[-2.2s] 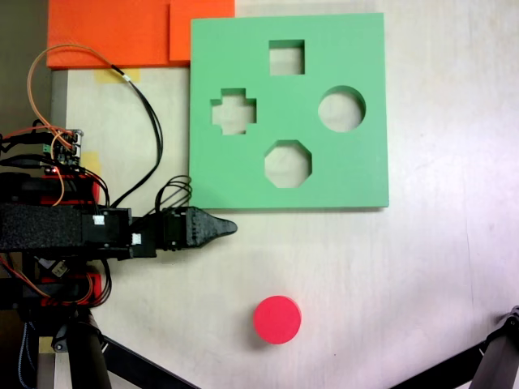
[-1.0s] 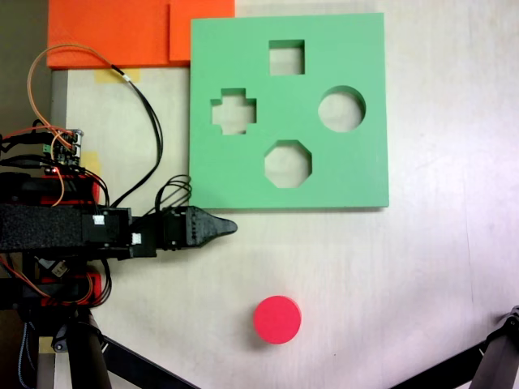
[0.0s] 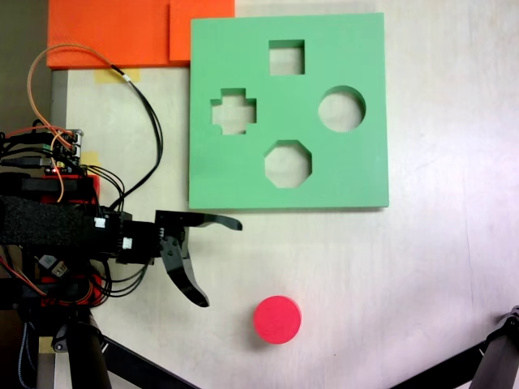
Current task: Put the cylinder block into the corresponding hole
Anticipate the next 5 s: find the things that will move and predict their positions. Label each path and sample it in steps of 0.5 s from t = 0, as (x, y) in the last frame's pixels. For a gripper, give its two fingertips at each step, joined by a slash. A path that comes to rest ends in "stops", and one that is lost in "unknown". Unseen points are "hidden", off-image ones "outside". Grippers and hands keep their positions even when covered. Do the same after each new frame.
red cylinder block: (277, 319) (277, 319) (277, 319) (277, 319) (277, 319) (278, 321) (282, 326) (281, 328) (272, 318) (282, 281) (309, 209)
black robot gripper: (241, 228)/(207, 306) (254, 249)/(212, 319) (255, 280)/(203, 341) (283, 294)/(234, 354) (302, 304)/(254, 363) (310, 310)/(263, 367) (311, 312)/(272, 364) (305, 311)/(275, 359) (295, 300)/(266, 350) (300, 259)/(281, 315) (320, 181)/(319, 242)

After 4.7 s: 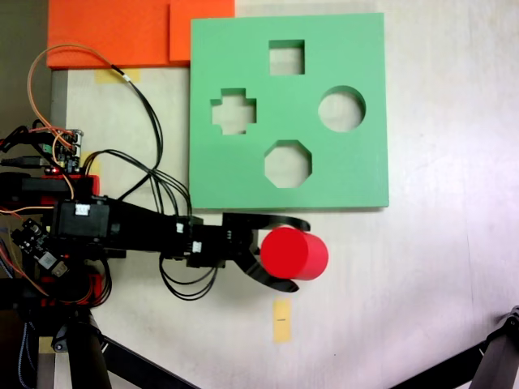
red cylinder block: (294, 254) (319, 179) (326, 133) (330, 112) (332, 108) (334, 104) (340, 100) (344, 100) stops
black robot gripper: (309, 229)/(298, 289) (327, 150)/(333, 211) (329, 105)/(345, 163) (331, 85)/(351, 141) (332, 81)/(353, 136) (333, 78)/(356, 131) (340, 73)/(363, 125) (345, 73)/(368, 124) stops

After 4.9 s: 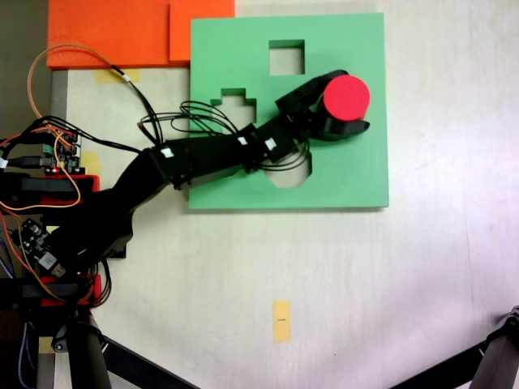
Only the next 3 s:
black robot gripper: (347, 74)/(369, 124) (348, 75)/(367, 141) (310, 108)/(325, 172) (273, 142)/(283, 204) (249, 190)/(255, 225) (236, 236)/(238, 236) (235, 236)/(236, 235)

